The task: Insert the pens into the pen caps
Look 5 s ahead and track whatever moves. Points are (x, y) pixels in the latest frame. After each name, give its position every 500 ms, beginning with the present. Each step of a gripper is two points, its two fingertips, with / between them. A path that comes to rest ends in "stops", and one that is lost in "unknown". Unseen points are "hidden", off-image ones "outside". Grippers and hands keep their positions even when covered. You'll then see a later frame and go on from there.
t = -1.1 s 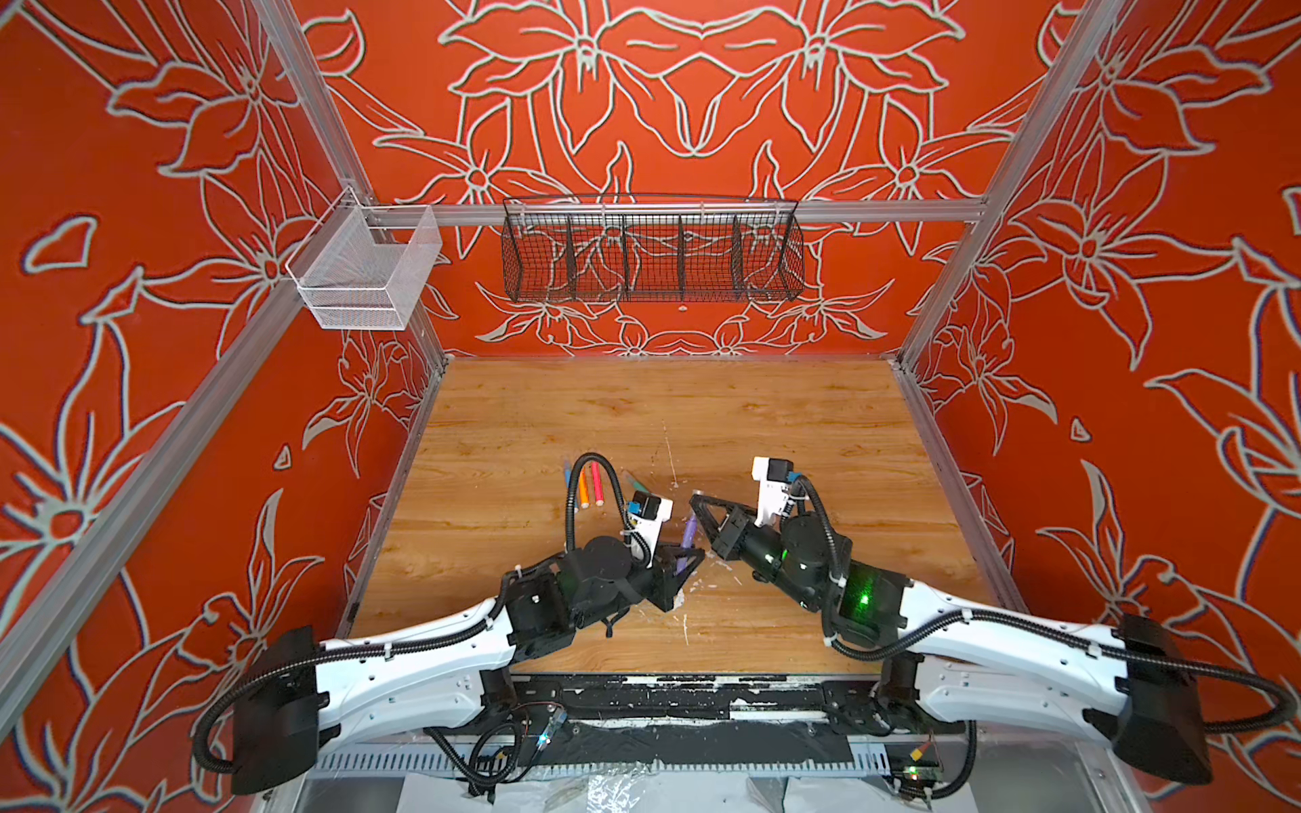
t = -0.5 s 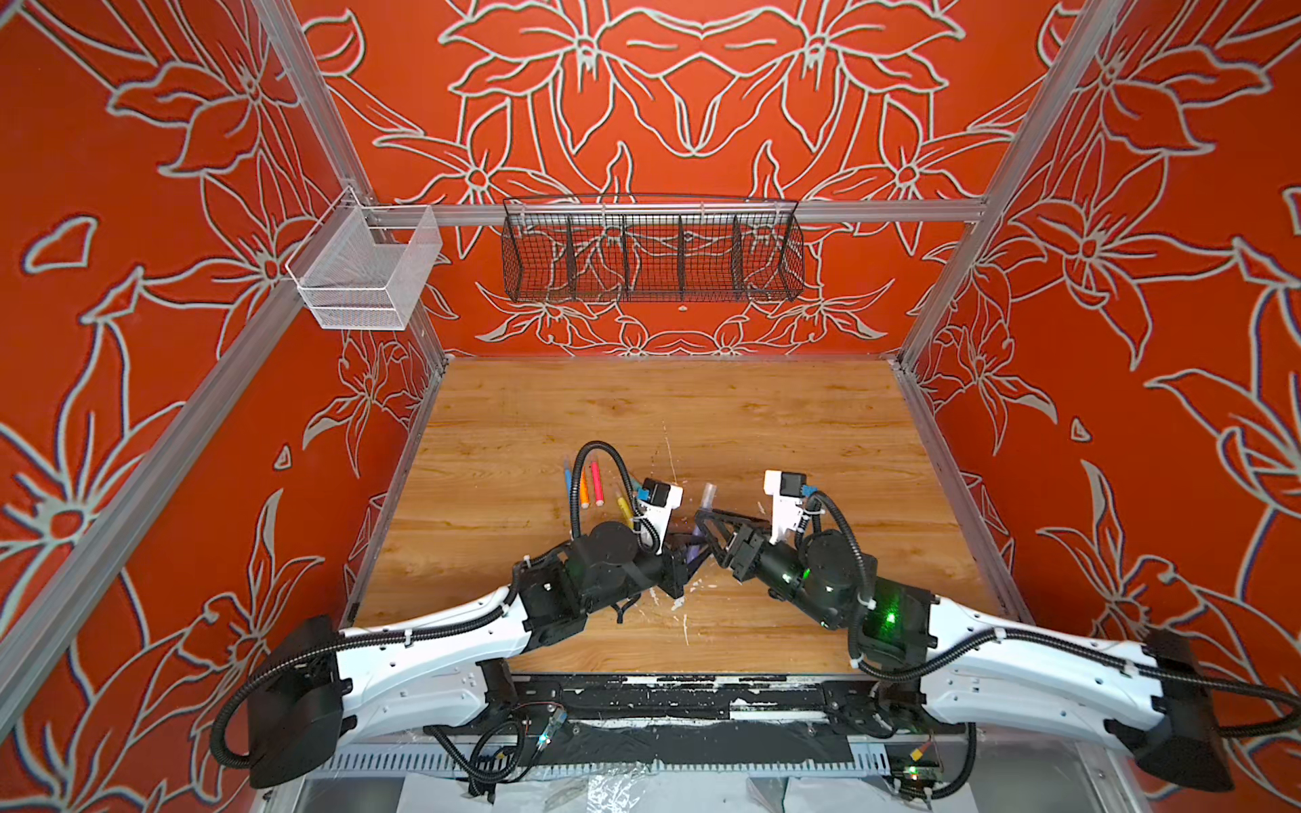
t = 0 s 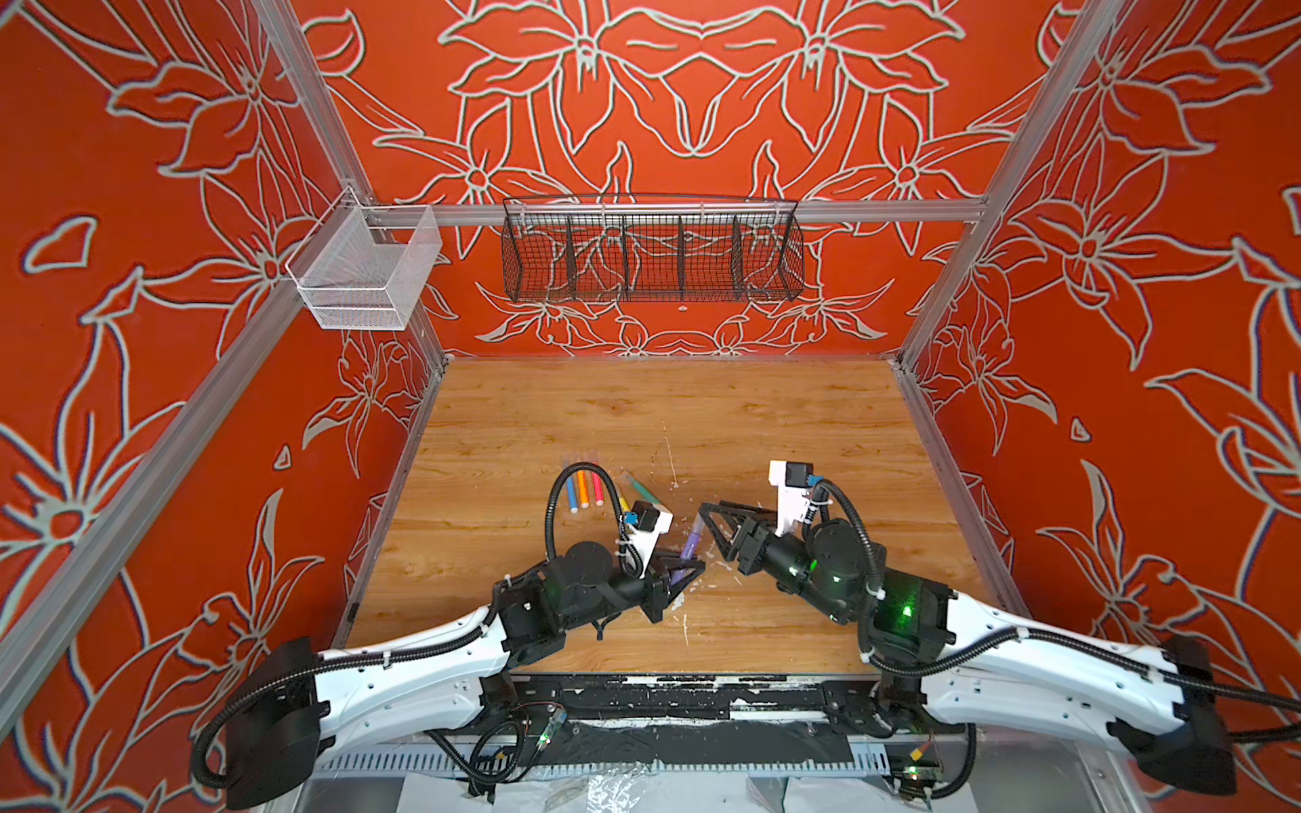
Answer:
purple pen: (691, 543) (686, 548) (690, 541) (696, 530) (690, 521) (682, 518) (671, 516) (621, 509) (618, 510) hidden hidden
robot's left gripper: (698, 561)/(702, 565) (695, 564)/(698, 568) (697, 551)/(700, 554) (710, 534)/(713, 538) (696, 522)/(700, 525) (696, 520)/(698, 523) (675, 509)/(679, 512) (629, 534)/(633, 533) (634, 532)/(638, 531) (611, 537)/(616, 536) (610, 538)/(619, 536)
robot's right gripper: (701, 507)/(718, 506) (684, 502)/(690, 501) (689, 497)/(693, 497) (704, 482)/(708, 482) (694, 476)/(698, 477) (685, 471)/(689, 470) (672, 489)/(681, 489) (731, 485)/(775, 491) (759, 468)/(814, 474) (830, 462)/(890, 475) (826, 479)/(882, 486)

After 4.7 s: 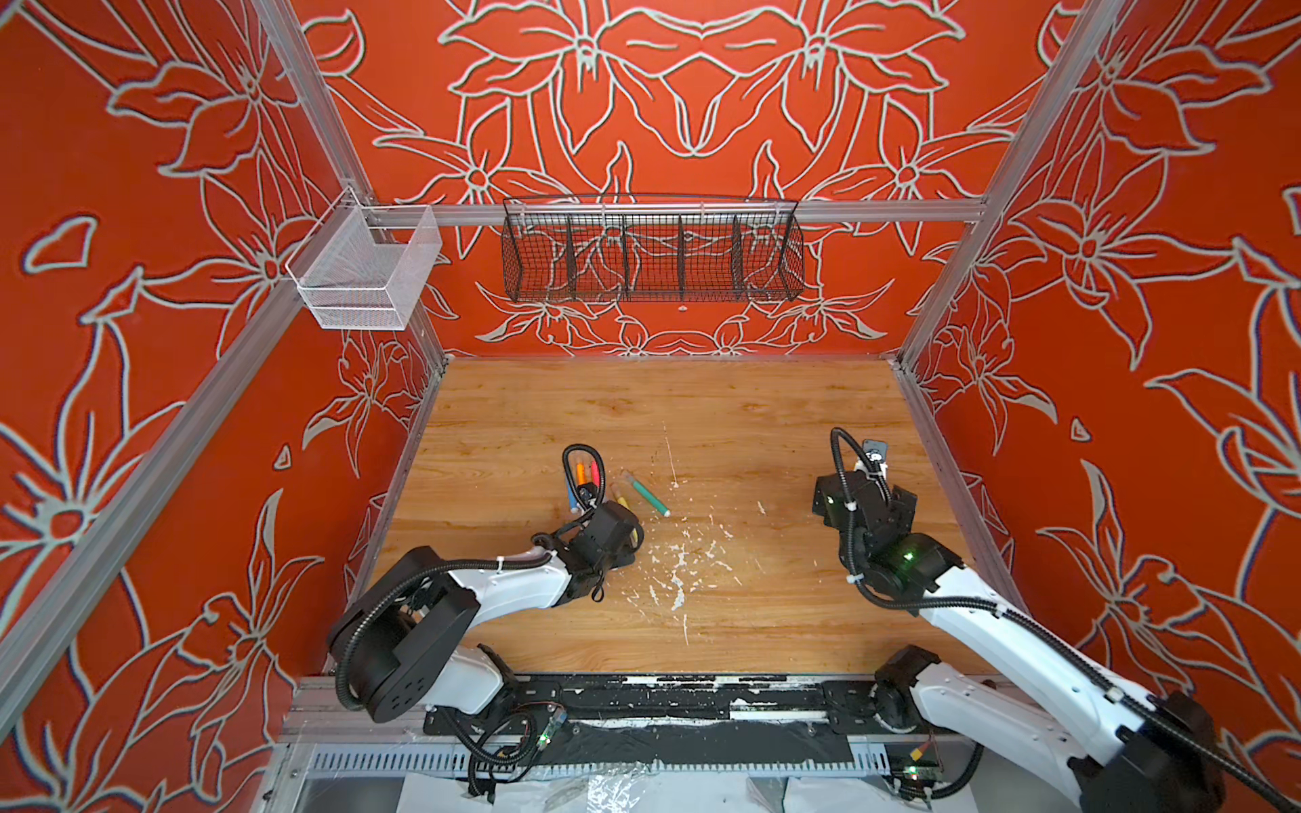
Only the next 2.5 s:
robot's left gripper: (611, 538)/(616, 537) (606, 537)/(625, 533) (539, 485)/(589, 471) (488, 512)/(539, 505) (491, 491)/(540, 486) (498, 482)/(546, 477)

